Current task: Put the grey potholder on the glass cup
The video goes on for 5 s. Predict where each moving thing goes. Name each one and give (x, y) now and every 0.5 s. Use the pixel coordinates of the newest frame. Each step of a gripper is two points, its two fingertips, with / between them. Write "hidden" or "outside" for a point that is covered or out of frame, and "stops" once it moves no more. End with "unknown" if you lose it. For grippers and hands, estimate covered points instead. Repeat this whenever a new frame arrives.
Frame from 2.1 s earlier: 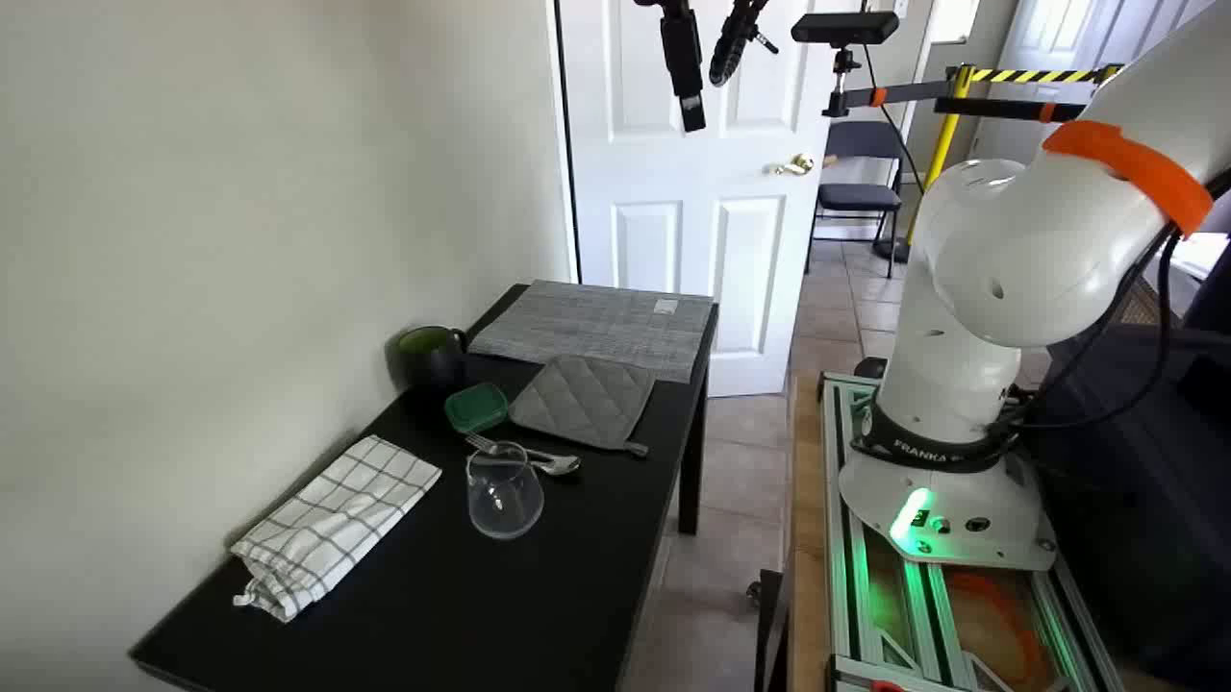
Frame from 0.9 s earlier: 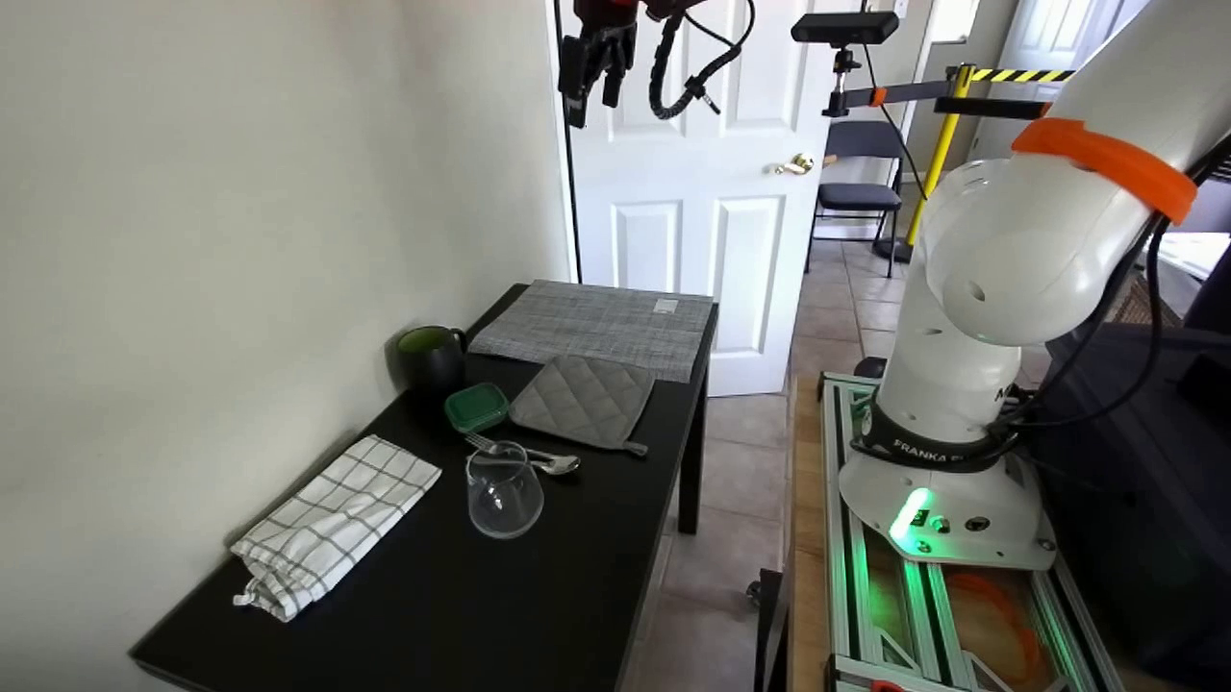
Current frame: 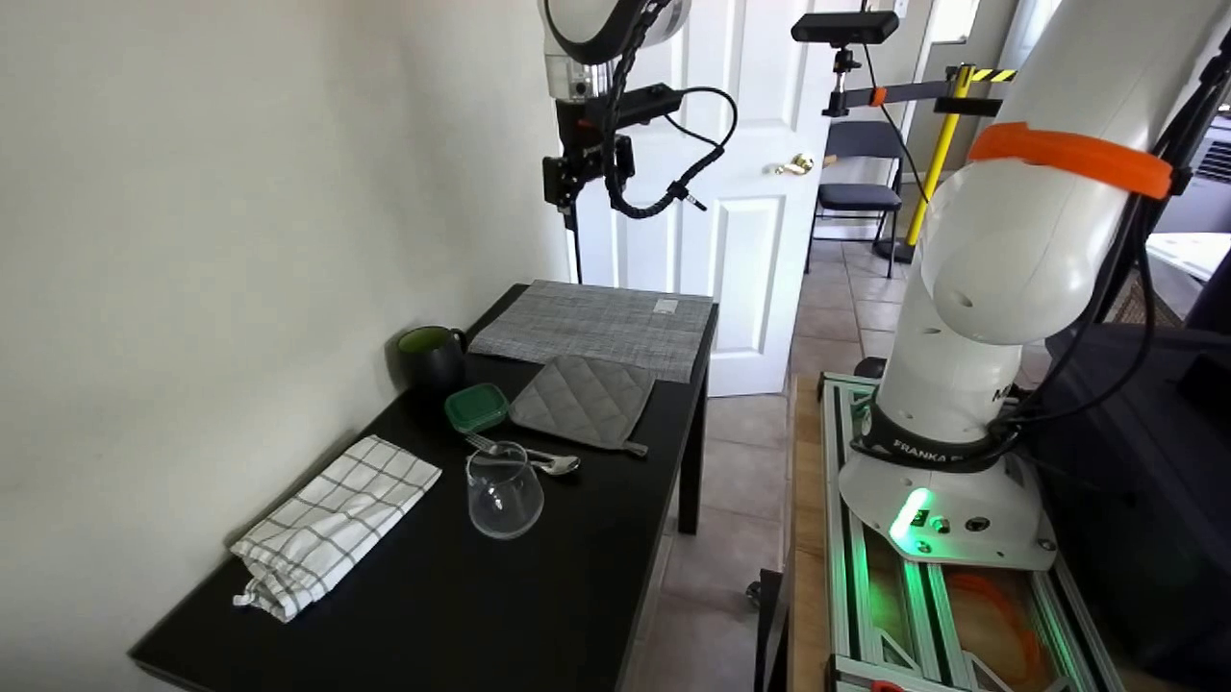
gripper: (615, 208)/(574, 228) (617, 215)/(577, 236) (588, 243)/(547, 259) (576, 300)/(537, 317) (588, 338)/(550, 358) (591, 365)/(556, 388) (593, 384)/(561, 412) (587, 388)/(560, 419) (576, 395)/(549, 427) (571, 402)/(548, 429) (560, 406)/(546, 422)

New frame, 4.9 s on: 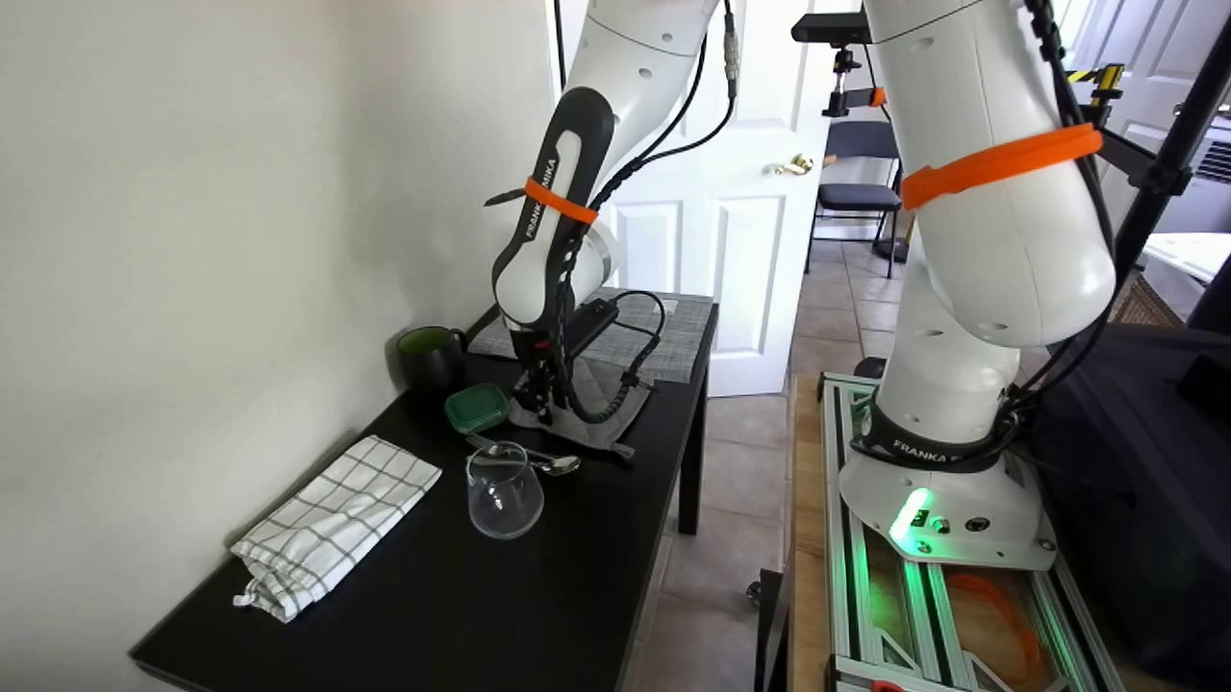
grey quilted potholder: (581, 400) (581, 400) (577, 400) (570, 399) (557, 395) (548, 393) (541, 391) (519, 397) (498, 409) (484, 424) (469, 438)
gripper: (560, 407)/(547, 422) (562, 404)/(542, 427) (552, 413)/(547, 418) (549, 410)/(546, 413) (533, 400)/(530, 404) (523, 385)/(520, 388) (527, 380)/(524, 384) (498, 381)/(494, 386) (484, 396)/(482, 401) (468, 412)/(465, 417) (451, 426)/(448, 432)

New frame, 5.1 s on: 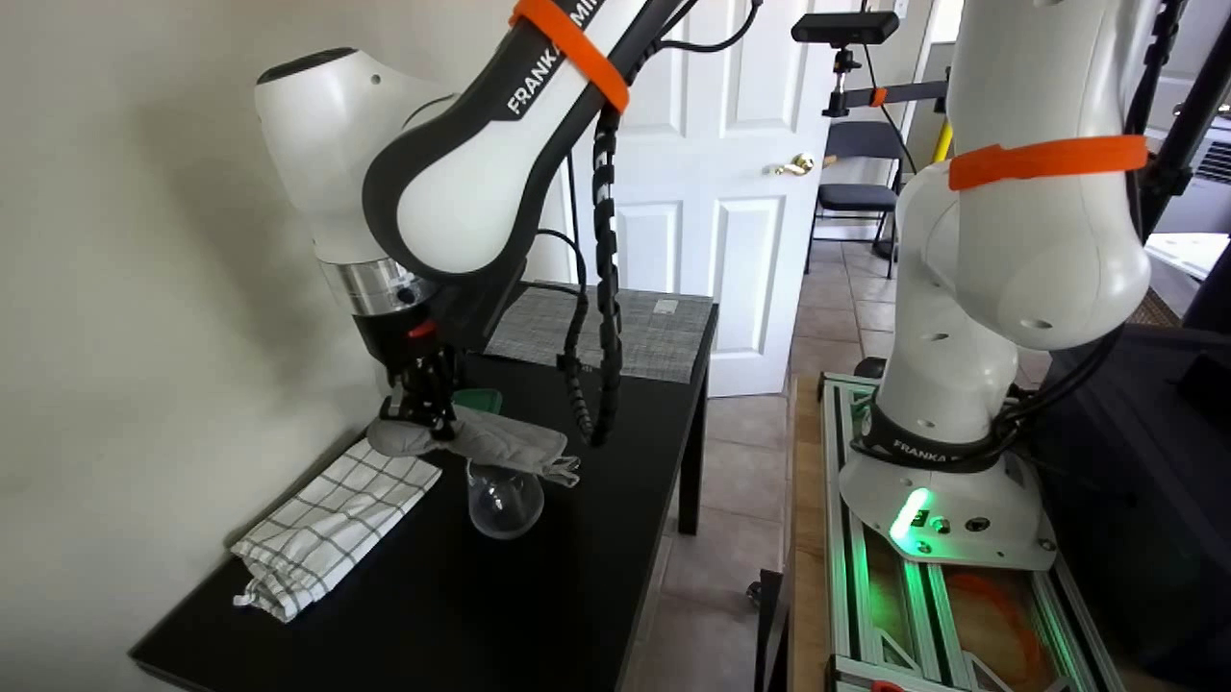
gripper: (449, 428)/(446, 434) (436, 447)/(433, 453) (435, 458)/(432, 464) (439, 444)/(422, 476) (442, 423)/(407, 484) (452, 417)/(417, 474) (472, 428)/(442, 486) (475, 454)/(463, 480) (467, 464)/(465, 468) (458, 449)/(456, 454) (442, 442)/(441, 447)

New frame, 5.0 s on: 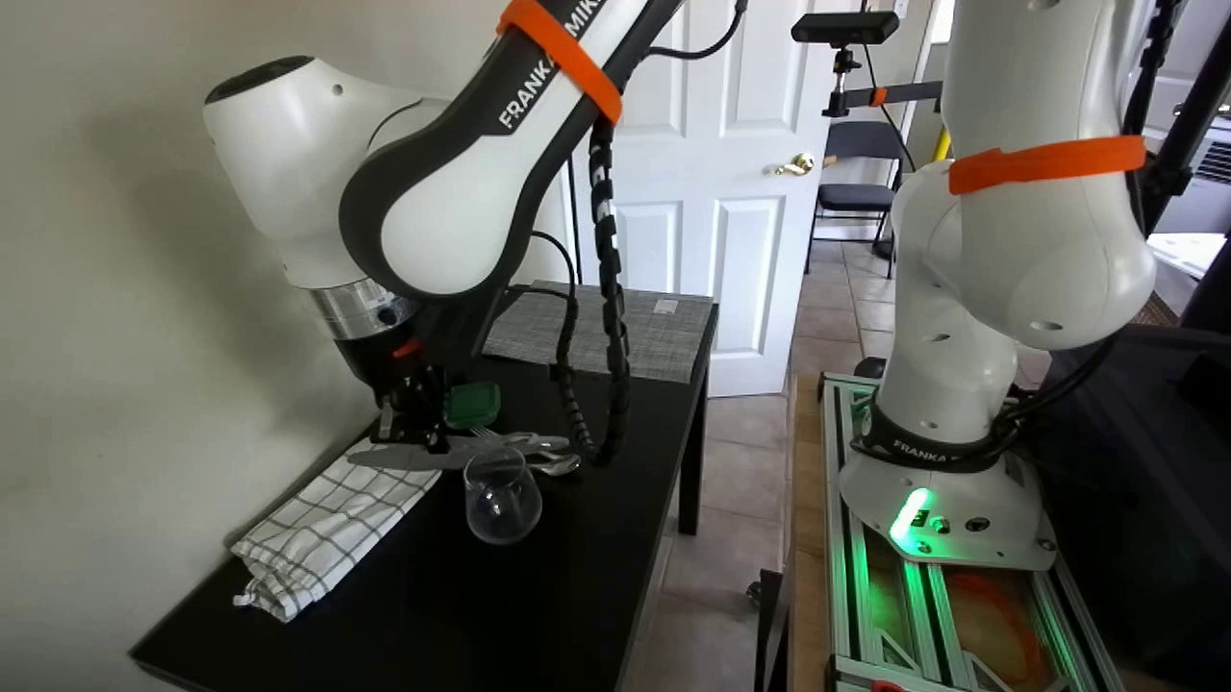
gripper: (442, 442)/(441, 447) (431, 439)/(430, 444) (435, 437)/(433, 442) (435, 432)/(432, 437) (430, 451)/(428, 457) (442, 463)/(440, 469) (456, 456)/(441, 497) (452, 428)/(413, 504) (441, 376)/(381, 423) (496, 361)/(443, 392) (537, 351)/(485, 378)

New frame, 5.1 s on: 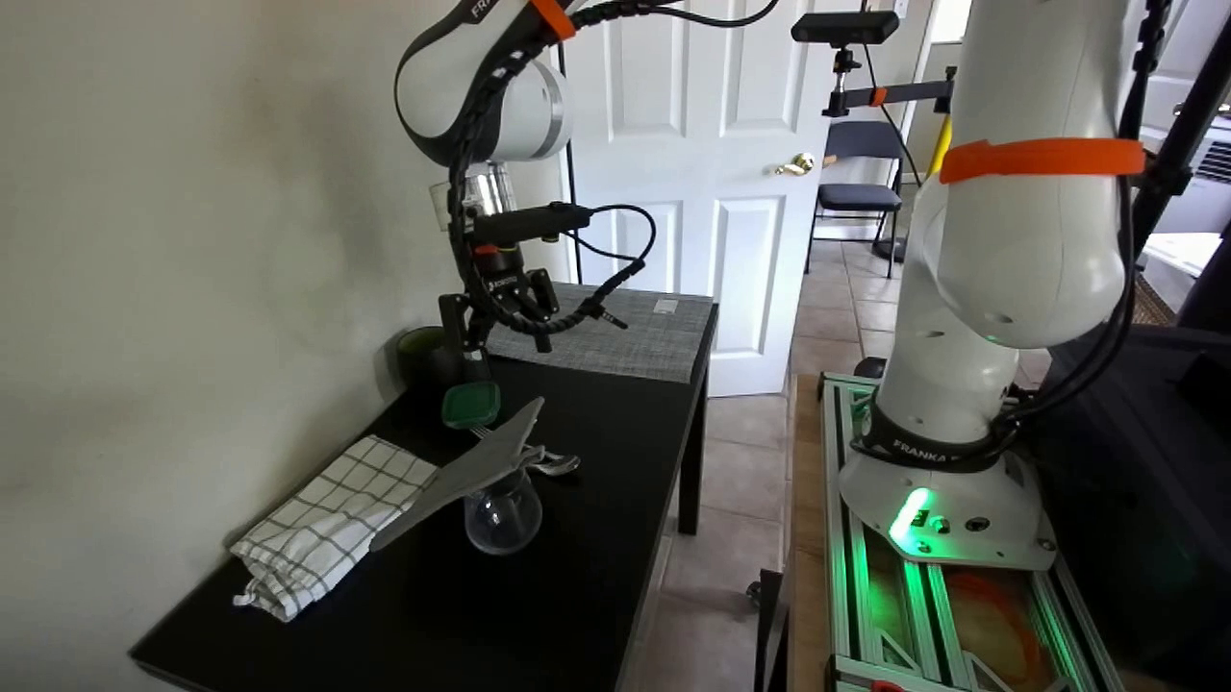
grey quilted potholder: (462, 473) (462, 473) (462, 473) (447, 480) (433, 492) (430, 496) (440, 468) (452, 450) (490, 431) (510, 417) (518, 439)
white checkered towel: (337, 525) (337, 525) (337, 525) (324, 527) (314, 529) stops
gripper: (544, 352)/(493, 377) (560, 374)/(504, 394) (557, 393)/(500, 409) (543, 419)/(513, 426) (496, 419)/(492, 420) (462, 402)/(458, 402) (445, 376)/(441, 375) (457, 345)/(453, 344) (503, 334)/(499, 333) (536, 325)/(533, 324) (556, 354)/(553, 354)

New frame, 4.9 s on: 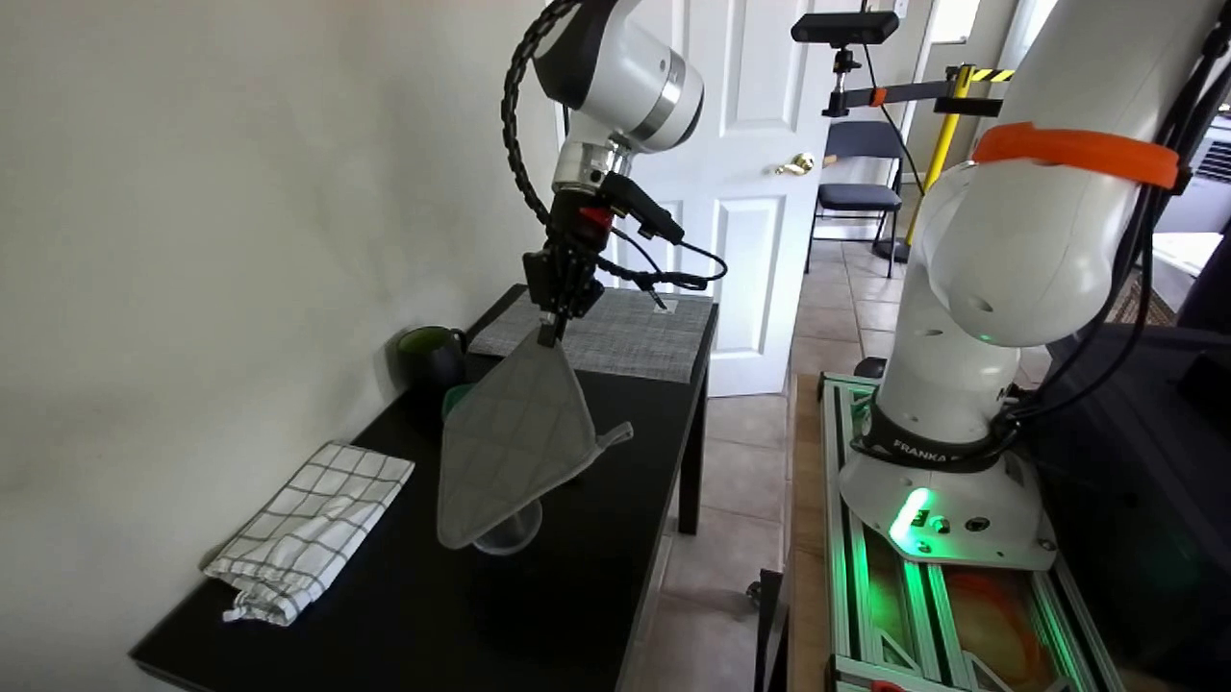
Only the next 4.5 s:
grey quilted potholder: (517, 436) (519, 460) (517, 467) (515, 473) (513, 479) (510, 485) (506, 496) stops
gripper: (553, 348)/(550, 348) (573, 381)/(571, 380) (581, 392)/(579, 392) (571, 396)/(568, 396) (562, 399)/(559, 399) (570, 408)/(563, 410) (582, 404)/(554, 411) (585, 394)/(545, 402) (575, 359)/(530, 376) (537, 341)/(503, 378)

